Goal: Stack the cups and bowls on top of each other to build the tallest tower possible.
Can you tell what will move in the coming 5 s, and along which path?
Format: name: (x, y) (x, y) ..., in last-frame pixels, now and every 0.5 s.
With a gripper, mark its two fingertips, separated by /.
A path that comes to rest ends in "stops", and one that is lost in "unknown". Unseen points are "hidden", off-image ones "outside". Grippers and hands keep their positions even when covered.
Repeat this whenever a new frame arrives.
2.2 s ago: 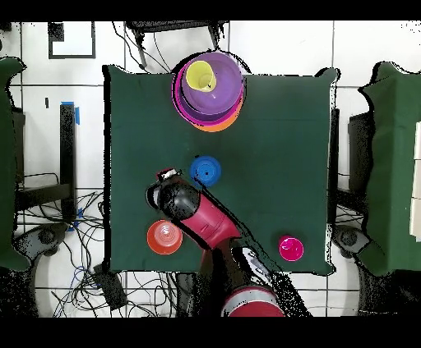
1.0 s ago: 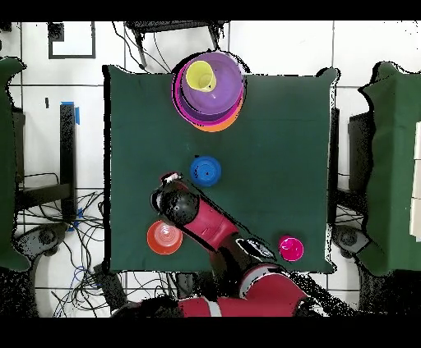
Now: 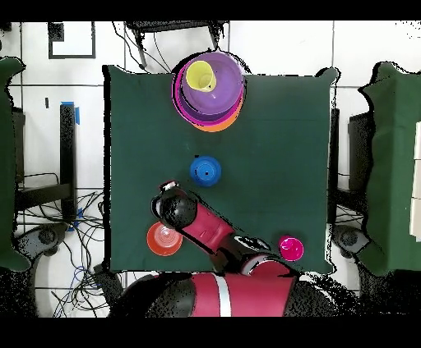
gripper: (171, 187)/(176, 198) (170, 191)/(175, 202) (169, 213)/(174, 224) (173, 214)/(178, 225) (173, 209)/(179, 220) (182, 199)/(187, 210) (184, 207)/(184, 207) (179, 208)/(179, 208) (170, 193)/(170, 193) (177, 146)/(177, 146) (192, 93)/(192, 93)

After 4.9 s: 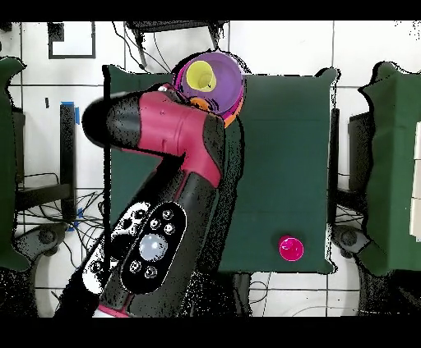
gripper: (190, 105)/(190, 105) (187, 67)/(187, 67) (169, 48)/(169, 48) (175, 56)/(175, 56) (184, 61)/(184, 61) (186, 61)/(186, 61) (191, 69)/(191, 69) (187, 63)/(198, 73) (186, 59)/(197, 69) (186, 52)/(198, 63) (186, 50)/(199, 61)

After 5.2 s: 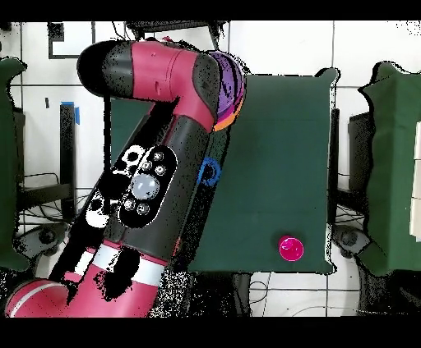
yellow cup: hidden hidden hidden (197, 80) (197, 80) (197, 80) hidden hidden (199, 83) (199, 85) (201, 89)
gripper: (188, 52)/(200, 63) (186, 60)/(197, 72) (178, 61)/(189, 73) (173, 60)/(185, 72) (171, 55)/(182, 68) (170, 52)/(181, 64) (172, 53)/(184, 65) (178, 57)/(188, 70) (178, 58)/(189, 70) (177, 62)/(187, 74) (177, 77)/(187, 89)

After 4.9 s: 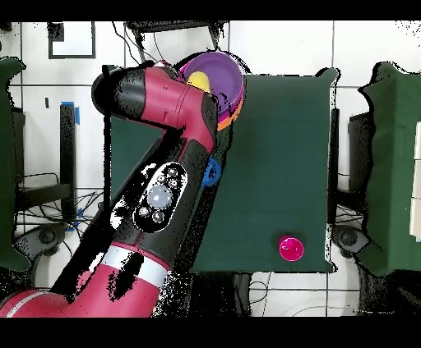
orange cup: hidden (205, 97) (205, 97) (205, 97) (206, 97) (209, 97) (205, 96) (205, 95) (207, 92) (208, 89) (209, 94)
yellow cup: (200, 88) (203, 91) (203, 91) (203, 91) (203, 91) (206, 91) (203, 91) (202, 90) (205, 88) (207, 89) (208, 94)
gripper: (177, 72)/(187, 85) (179, 88)/(188, 100) (180, 91)/(190, 103) (180, 85)/(189, 98) (185, 82)/(195, 95) (193, 83)/(202, 96) (188, 82)/(197, 95) (191, 74)/(199, 87) (199, 77)/(200, 78) (199, 78)/(199, 78) (199, 83)/(199, 84)

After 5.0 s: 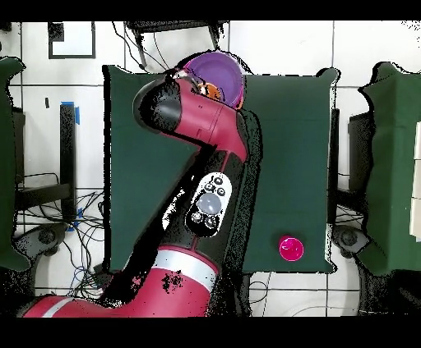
orange cup: (209, 94) (221, 108) (231, 125) hidden hidden (252, 178) (252, 182) (248, 181) stops
yellow cup: (208, 94) (220, 108) (231, 125) hidden hidden (252, 178) (252, 182) (248, 181) stops
gripper: (199, 83)/(199, 83) (212, 97)/(212, 97) (227, 122)/(227, 122) (232, 146)/(232, 146) (239, 158)/(239, 158) (249, 168)/(249, 169) (243, 172)/(247, 179) (240, 169)/(247, 179) (234, 167)/(242, 178) (223, 175)/(231, 187) (197, 198)/(204, 209)

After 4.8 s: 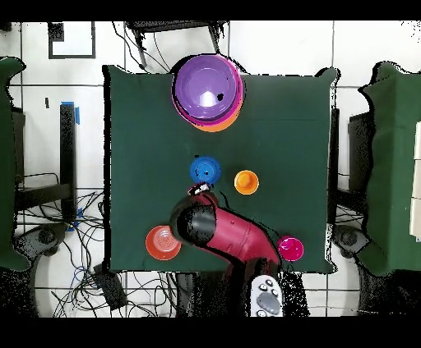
small red bowl: (163, 243) hidden hidden hidden (163, 243) (162, 244) (162, 245) (162, 247) (162, 252) (165, 259) (174, 254)
gripper: (210, 188)/(217, 199) (178, 208)/(185, 219) (174, 202)/(179, 214) (177, 199)/(182, 210) (164, 214)/(169, 225) (153, 221)/(158, 232) (161, 220)/(166, 231) (164, 226)/(168, 237) (165, 234)/(169, 245) (166, 243)/(166, 244) (172, 240)/(172, 240)

